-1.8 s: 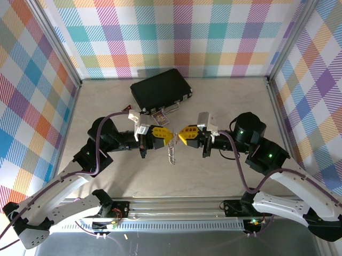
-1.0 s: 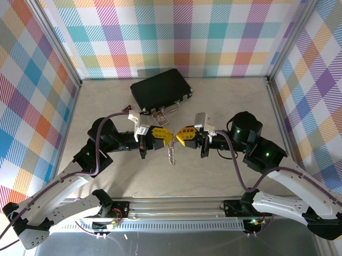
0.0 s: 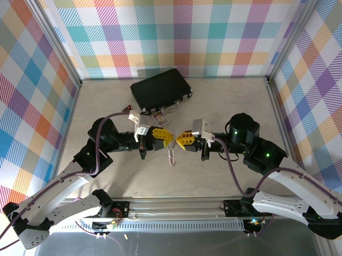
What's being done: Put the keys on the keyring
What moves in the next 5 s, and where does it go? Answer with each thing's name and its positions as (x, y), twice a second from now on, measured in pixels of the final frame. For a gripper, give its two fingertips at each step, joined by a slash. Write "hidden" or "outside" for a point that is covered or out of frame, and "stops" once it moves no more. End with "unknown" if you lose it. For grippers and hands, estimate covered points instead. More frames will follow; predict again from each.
robot's left gripper: (172, 136)/(172, 137) (171, 135)/(171, 136) (169, 135)/(169, 135) (169, 136)/(169, 137) (169, 136)/(169, 137) (169, 136)/(169, 137) (169, 136)/(169, 137) (165, 137)/(166, 143) (167, 137)/(168, 142) (170, 138)/(170, 141) (170, 141)/(170, 141)
robot's right gripper: (177, 141)/(177, 140) (178, 144)/(180, 137) (180, 141)/(181, 131) (175, 140)/(176, 131) (174, 139)/(174, 132) (172, 140)/(172, 135) (172, 138)/(172, 137) (172, 139)/(172, 138) (176, 142)/(176, 141) (174, 141)/(174, 140) (172, 142)/(172, 142)

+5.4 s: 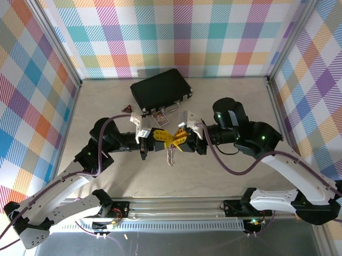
robot's left gripper: (173, 138)/(173, 139) (171, 137)/(171, 137) (168, 141)/(168, 144) (170, 143)/(170, 146) (169, 145)/(169, 146) (166, 140)/(166, 140) (166, 137)/(166, 137) (166, 137)/(166, 137) (166, 137)/(166, 137) (167, 138)/(167, 139) (166, 138)/(167, 143)
robot's right gripper: (173, 143)/(174, 139) (173, 138)/(173, 138) (174, 141)/(174, 141) (173, 146)/(173, 146) (172, 147)/(172, 147) (175, 149)/(176, 137) (173, 145)/(174, 131) (170, 143)/(171, 133) (168, 138)/(168, 138) (169, 140)/(169, 139) (171, 139)/(171, 138)

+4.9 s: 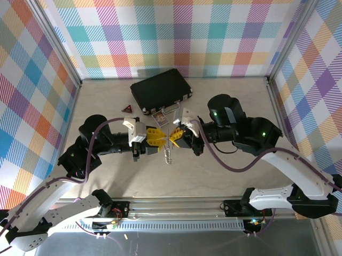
key with red tag: (172, 145) (172, 146) (172, 147) (172, 146) (173, 145) (175, 145) (173, 135) (173, 135) (173, 135) (173, 137) (173, 139)
robot's left gripper: (166, 136)/(166, 142) (167, 142)/(168, 143) (167, 141)/(167, 142) (167, 137)/(167, 137) (167, 136)/(168, 138) (168, 138)/(168, 139) (167, 134)/(167, 135) (167, 134)/(167, 135) (167, 136)/(167, 137) (168, 138)/(168, 139) (168, 139)/(168, 140)

